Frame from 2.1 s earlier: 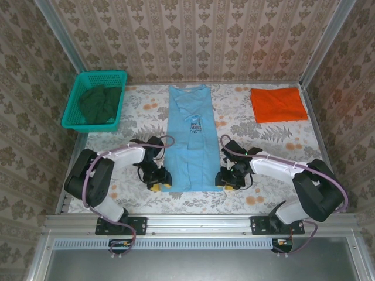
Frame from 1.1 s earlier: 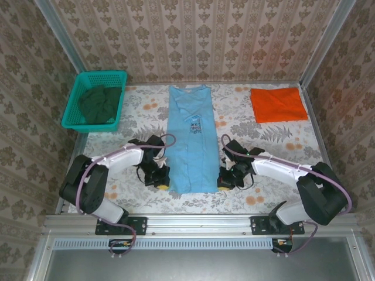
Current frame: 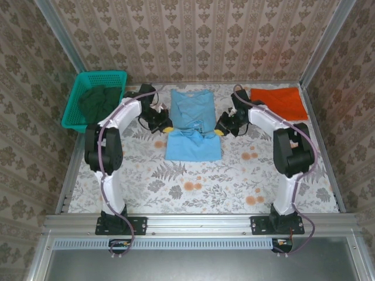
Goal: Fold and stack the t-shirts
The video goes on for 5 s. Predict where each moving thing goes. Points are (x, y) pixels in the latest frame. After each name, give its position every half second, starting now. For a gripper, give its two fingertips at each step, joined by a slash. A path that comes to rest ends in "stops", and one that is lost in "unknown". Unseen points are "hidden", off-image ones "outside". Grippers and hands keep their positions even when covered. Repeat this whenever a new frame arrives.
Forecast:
light blue t-shirt: (193, 126) (193, 125) (193, 124) (193, 124) (192, 125) (191, 130) (189, 137) (189, 139) (189, 139) (188, 138) (186, 136)
robot's left gripper: (173, 130)/(173, 130) (173, 126)/(173, 126) (168, 122)/(172, 119) (168, 123)/(172, 120) (175, 153)/(179, 152) (163, 170)/(170, 168) (161, 136)/(171, 132) (163, 142)/(171, 139) (168, 140)/(168, 140) (161, 137)/(162, 137) (155, 137)/(165, 133)
robot's right gripper: (215, 132)/(215, 133) (215, 126)/(215, 126) (216, 125)/(219, 128) (217, 129)/(220, 132) (209, 151)/(211, 152) (211, 163)/(216, 166) (213, 134)/(220, 139) (211, 134)/(218, 138) (215, 137)/(215, 137) (217, 133)/(217, 133) (211, 128)/(217, 132)

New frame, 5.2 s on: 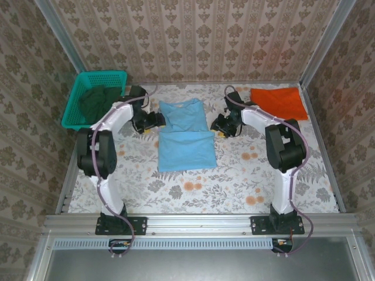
light blue t-shirt: (185, 136) (185, 136) (185, 136) (185, 136) (185, 141) (187, 151) (188, 150) (183, 137) (180, 132) (180, 133) (181, 136)
robot's left gripper: (151, 131)/(163, 126) (153, 165)/(165, 162) (156, 172)/(164, 167) (162, 170)/(162, 170) (159, 171)/(159, 171) (163, 185)/(163, 185) (166, 151)/(166, 151) (161, 114)/(161, 113) (153, 111)/(159, 103) (167, 143)/(172, 140) (161, 152)/(166, 150)
robot's right gripper: (212, 131)/(218, 135) (211, 157)/(220, 161) (212, 163)/(218, 166) (214, 164)/(214, 164) (214, 161)/(215, 161) (219, 181)/(219, 181) (215, 149)/(215, 149) (205, 116)/(206, 117) (208, 105)/(213, 109) (191, 144)/(193, 145) (197, 148)/(201, 150)

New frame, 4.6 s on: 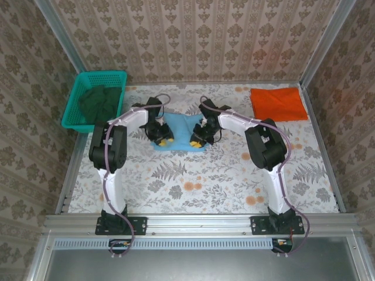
light blue t-shirt: (180, 133) (181, 136) (183, 140) (184, 143) (183, 142) (179, 143) (176, 144) (175, 144) (187, 139) (212, 128) (226, 117)
robot's left gripper: (166, 143)/(171, 141) (161, 152)/(166, 150) (154, 134)/(162, 130) (168, 127)/(173, 125) (163, 130)/(168, 126) (148, 120)/(163, 110) (136, 141)/(154, 132) (135, 149)/(153, 139) stops
robot's right gripper: (192, 144)/(194, 145) (197, 148)/(201, 150) (199, 137)/(204, 141) (196, 122)/(197, 123) (201, 123)/(203, 125) (203, 115)/(215, 123) (192, 135)/(205, 136) (196, 138)/(203, 138) (196, 138)/(197, 138) (235, 124)/(236, 124) (241, 110)/(242, 110)

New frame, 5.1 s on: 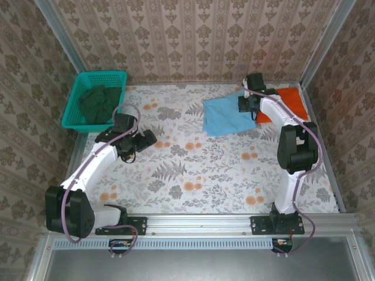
light blue t-shirt: (229, 115) (244, 108) (260, 101) (272, 96) (274, 101) (277, 103) stops
robot's left gripper: (135, 152)/(152, 141) (134, 153)/(151, 141) (134, 152)/(151, 141) (135, 153)/(152, 141) (136, 154)/(152, 142) (135, 154)/(152, 142) (139, 148)/(156, 136) (137, 129)/(158, 121) (100, 127)/(123, 120) (90, 162)/(110, 151) (99, 144)/(119, 138)
robot's right gripper: (245, 106)/(246, 106) (261, 94)/(262, 94) (269, 89)/(270, 89) (280, 84)/(281, 84) (282, 87)/(283, 87) (289, 89)/(290, 89) (297, 90)/(316, 95) (294, 90)/(314, 98) (254, 104)/(277, 107) (255, 135)/(277, 137) (250, 129)/(270, 129)

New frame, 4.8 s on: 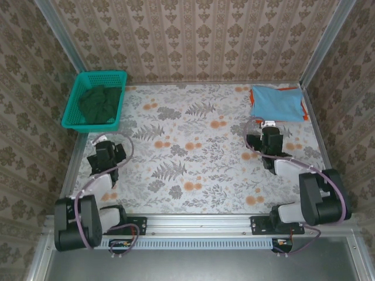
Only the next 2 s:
robot's left gripper: (95, 156)/(115, 148) (106, 136)/(127, 132) (112, 133)/(132, 133) stops
robot's right gripper: (252, 136)/(273, 136) (252, 130)/(272, 131) (251, 126)/(271, 126) stops

